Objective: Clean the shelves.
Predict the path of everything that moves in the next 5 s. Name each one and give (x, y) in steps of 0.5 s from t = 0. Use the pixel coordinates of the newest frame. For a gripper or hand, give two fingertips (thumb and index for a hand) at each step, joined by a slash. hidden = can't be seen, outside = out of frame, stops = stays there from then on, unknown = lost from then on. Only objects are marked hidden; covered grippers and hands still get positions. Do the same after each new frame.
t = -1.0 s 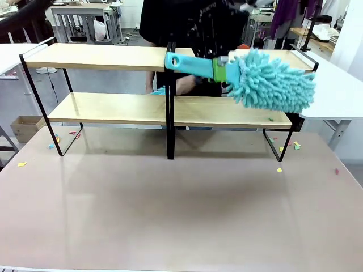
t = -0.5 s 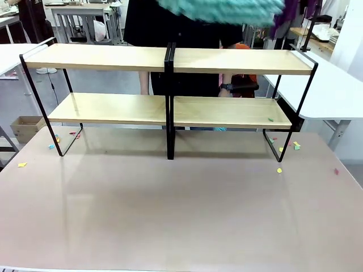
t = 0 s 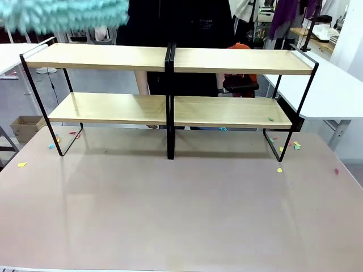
turquoise microfiber duster: (48, 8) (41, 67) (41, 59) (41, 59) (41, 75) (46, 140) (61, 165) (66, 161) (65, 187) (63, 184) (60, 201)
hand on the left: (155, 124)/(154, 129) (148, 124)/(146, 130) outside outside outside outside outside outside outside outside outside
robot's right gripper: outside outside outside outside outside (353, 114)/(343, 93) (348, 133)/(336, 109) stops

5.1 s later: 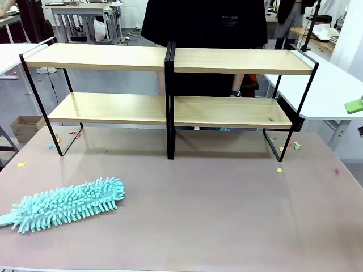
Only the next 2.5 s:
robot's left gripper: outside outside (6, 97)/(16, 132) stops

